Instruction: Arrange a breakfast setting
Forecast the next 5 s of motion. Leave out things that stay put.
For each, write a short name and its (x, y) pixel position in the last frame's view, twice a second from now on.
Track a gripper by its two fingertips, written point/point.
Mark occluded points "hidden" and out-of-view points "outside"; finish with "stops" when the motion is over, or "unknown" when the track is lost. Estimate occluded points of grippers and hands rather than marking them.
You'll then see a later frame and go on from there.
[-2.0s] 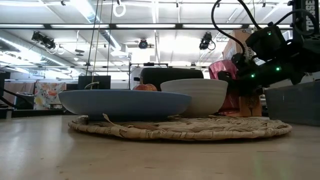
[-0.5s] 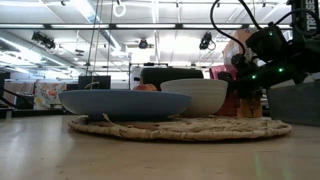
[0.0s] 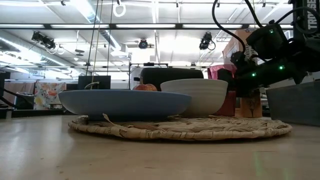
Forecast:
blue plate: (125, 105) (125, 105) (124, 105) (123, 105) (119, 105) (114, 105) stops
round woven placemat: (179, 127) (179, 127) (179, 127) (178, 127) (175, 128) (173, 128) stops
robot's right gripper: (207, 92)/(222, 96) (206, 93)/(221, 98) (208, 95)/(222, 99) (213, 95)/(226, 100) (213, 96)/(224, 102) (217, 98)/(226, 105) (223, 99)/(231, 104) (230, 90)/(237, 96) (249, 49)/(248, 65) outside outside

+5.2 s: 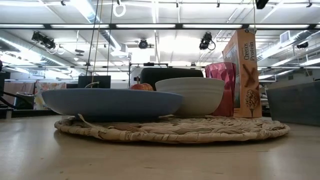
robot's left gripper: outside outside (93, 6)/(93, 5) outside (98, 34)/(99, 34) (101, 61)/(103, 62) (93, 76)/(102, 80) (84, 78)/(93, 84) (81, 79)/(88, 84) (86, 76)/(92, 79) (91, 78)/(97, 78)
robot's right gripper: outside outside (256, 1)/(255, 2) outside outside outside (220, 8)/(221, 17) (218, 6)/(220, 15) (218, 2)/(220, 11) stops

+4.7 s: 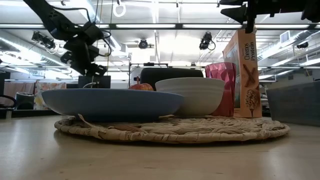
robot's left gripper: (86, 74)/(91, 76) (89, 80)/(95, 80) (86, 86)/(94, 87) (85, 84)/(94, 85) (84, 85)/(94, 86) (85, 91)/(94, 90) (84, 91)/(94, 90) (83, 83)/(93, 82) (82, 86)/(92, 86) (87, 89)/(97, 89) (86, 91)/(94, 91)
robot's right gripper: (218, 3)/(219, 12) (217, 3)/(218, 13) (217, 3)/(218, 12) (218, 0)/(217, 11) outside/(218, 6) outside outside outside outside outside outside

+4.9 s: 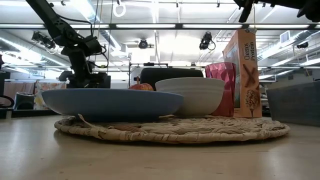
metal spoon: (89, 87) (93, 88) (95, 88) (97, 76) (99, 60) hidden hidden hidden hidden hidden hidden
robot's left gripper: (85, 91)/(94, 91) (90, 87)/(94, 87) (93, 84)/(93, 84) (96, 79)/(96, 79) (103, 40)/(103, 40) outside outside outside outside stops

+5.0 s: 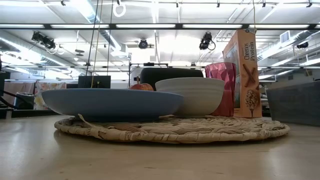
metal spoon: hidden hidden hidden (253, 39) (260, 89) (257, 100) (256, 109) (255, 115) (257, 116) stops
robot's right gripper: outside outside outside (245, 50)/(245, 51) (242, 98)/(243, 98) (235, 108)/(236, 108) (236, 111)/(237, 112) (234, 111)/(239, 113) (237, 101)/(243, 102) (237, 34)/(239, 38) outside

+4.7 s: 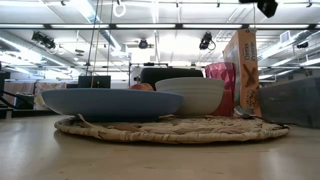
robot's left gripper: outside outside outside (112, 5)/(111, 4) (105, 30)/(105, 29) (90, 38)/(90, 37) (81, 33)/(80, 32) (79, 36)/(78, 35) (76, 37)/(75, 36) stops
robot's right gripper: (238, 5)/(238, 6) outside (251, 9)/(251, 9) (260, 5)/(259, 7) (258, 20)/(256, 23) (260, 23)/(258, 25) (254, 41)/(252, 43) (253, 25)/(251, 27) (251, 37)/(249, 39) (250, 47)/(249, 49) (250, 47)/(248, 48)

